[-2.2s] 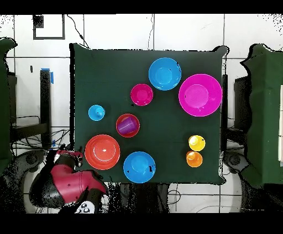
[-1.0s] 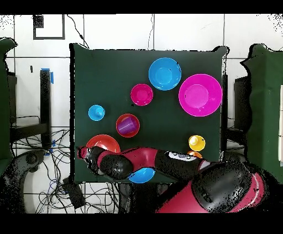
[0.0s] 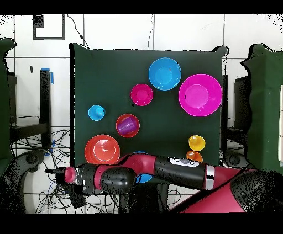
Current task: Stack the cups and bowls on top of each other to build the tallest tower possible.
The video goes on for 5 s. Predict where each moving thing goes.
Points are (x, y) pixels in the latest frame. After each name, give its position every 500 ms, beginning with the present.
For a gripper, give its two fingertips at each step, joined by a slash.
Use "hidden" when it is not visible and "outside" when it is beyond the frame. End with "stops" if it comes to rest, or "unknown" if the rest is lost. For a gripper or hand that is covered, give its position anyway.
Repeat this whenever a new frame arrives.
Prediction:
gripper: (55, 170)/(62, 169) (66, 170)/(74, 169) (78, 162)/(87, 160) (101, 147)/(110, 146) (131, 134)/(141, 137) (113, 139)/(124, 144) (119, 158)/(130, 162) (124, 167)/(134, 169) (116, 157)/(124, 161) (116, 149)/(124, 152) (128, 147)/(135, 151)

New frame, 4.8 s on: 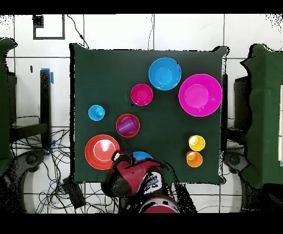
blue bowl: (140, 167) hidden hidden hidden (134, 169) (134, 169) (134, 169) hidden hidden (134, 169) (134, 169)
gripper: (124, 148)/(131, 152) (132, 145)/(139, 149) (134, 145)/(140, 149) (131, 141)/(138, 146) (128, 129)/(135, 134) (126, 122)/(134, 127) (123, 117)/(131, 121) (123, 114)/(131, 118) (125, 111)/(132, 115) (127, 110)/(134, 114) (132, 113)/(139, 117)

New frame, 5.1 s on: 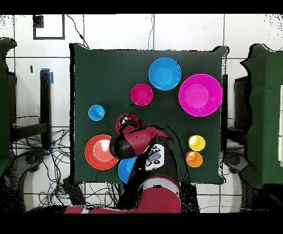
large red bowl: (103, 152) (103, 152) (103, 152) (102, 153) (95, 160) stops
small red bowl: (128, 125) (127, 128) (127, 128) (124, 130) (114, 138) (116, 136) (116, 136) (116, 137) (116, 138) stops
purple cup: (127, 126) (126, 129) (126, 129) (123, 130) (114, 139) (115, 137) (115, 137) (115, 137) (115, 139) stops
gripper: (132, 113)/(139, 117) (133, 118)/(140, 122) (132, 118)/(139, 122) (130, 118)/(136, 122) (118, 128)/(125, 132) (112, 129)/(120, 132) (111, 132)/(119, 134) (118, 128)/(126, 130) (123, 132)/(130, 134) (122, 135)/(129, 138) (120, 136)/(127, 138)

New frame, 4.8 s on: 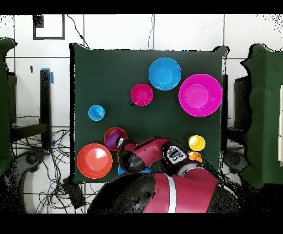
gripper: (122, 135)/(129, 138) (119, 136)/(126, 139) (119, 140)/(127, 143) (126, 133)/(134, 136) (125, 131)/(133, 134) (117, 137)/(125, 139) (112, 142)/(119, 144) (108, 148)/(115, 150) (107, 148)/(115, 150) (106, 148)/(114, 150) (104, 149)/(111, 151)

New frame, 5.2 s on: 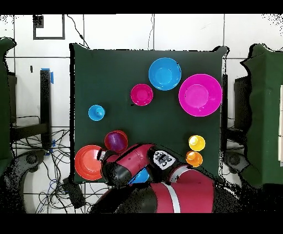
small red bowl: (116, 141) (117, 142) (117, 143) (120, 139) (120, 139) (120, 139) (122, 140) (134, 139) (139, 136) stops
purple cup: (116, 141) (117, 141) (117, 142) (120, 138) (121, 138) (121, 138) (126, 141) (138, 142) (142, 139) (143, 137) (140, 135)
gripper: (103, 149)/(111, 151) (102, 148)/(109, 150) (101, 149)/(109, 150) (107, 140)/(115, 141) (114, 134)/(123, 136) (107, 129)/(115, 131) (111, 130)/(118, 133) (124, 131)/(130, 134) (128, 126)/(135, 130) (126, 124)/(133, 128) (125, 124)/(132, 128)

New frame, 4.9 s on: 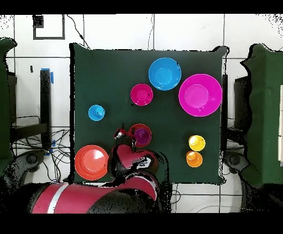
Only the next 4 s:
small red bowl: (141, 135) (132, 133) (128, 132) stops
purple cup: (141, 136) (133, 131) (129, 129) stops
gripper: (125, 124)/(132, 127) (114, 127)/(120, 131) (105, 142)/(112, 148) (106, 152)/(112, 159) (104, 146)/(111, 153) (104, 143)/(110, 150) (102, 144)/(109, 151) (102, 142)/(109, 149) (100, 136)/(107, 143)

